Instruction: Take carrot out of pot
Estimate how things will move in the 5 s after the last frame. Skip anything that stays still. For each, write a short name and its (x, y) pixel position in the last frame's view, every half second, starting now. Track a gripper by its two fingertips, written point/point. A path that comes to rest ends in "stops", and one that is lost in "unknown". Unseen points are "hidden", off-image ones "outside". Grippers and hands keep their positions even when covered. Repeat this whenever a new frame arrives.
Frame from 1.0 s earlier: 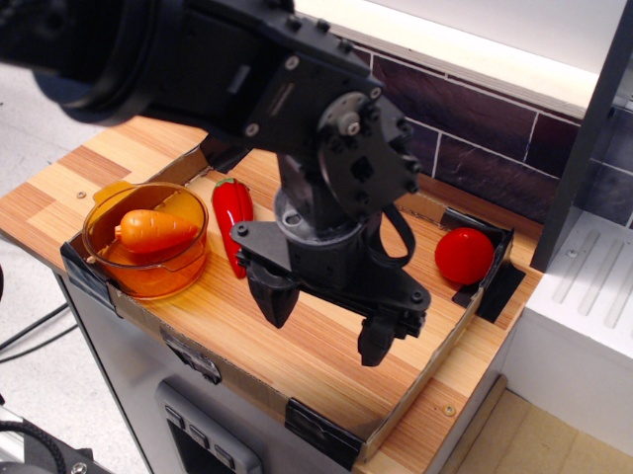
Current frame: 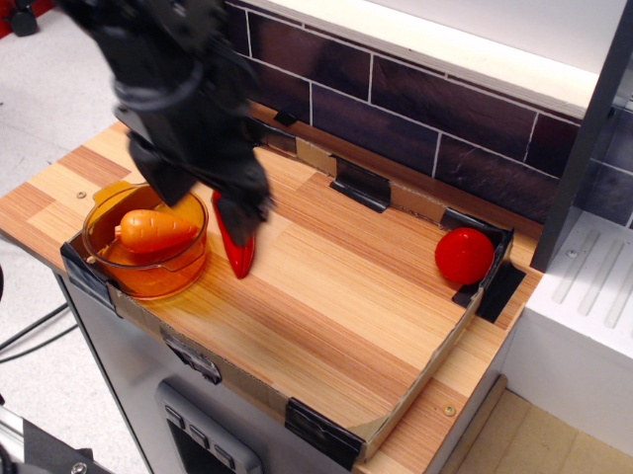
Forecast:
orange toy carrot: (155, 231) (155, 231) (155, 231) (155, 231) (157, 232) (156, 228) (155, 212) (159, 161) (262, 178) (310, 221) (333, 279)
black robot gripper: (171, 204)/(239, 244) (126, 178)/(177, 219) (106, 190)/(144, 234) (111, 211)/(149, 256) (119, 227)/(154, 271) (122, 231)/(152, 272) (117, 217)/(147, 252) (118, 171)/(161, 201) (222, 192)/(264, 220) (273, 235)/(314, 265) (296, 289)/(334, 323)

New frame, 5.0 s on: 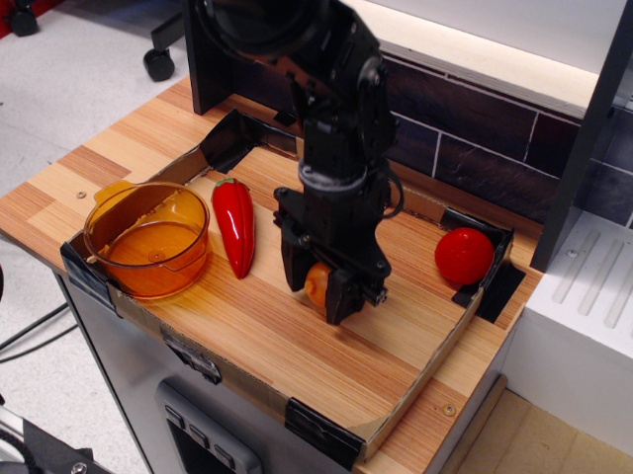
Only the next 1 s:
orange toy carrot: (333, 279) (337, 287) (340, 294)
black robot gripper: (296, 289)/(334, 323) (291, 283)/(338, 323) (287, 277)/(342, 324)

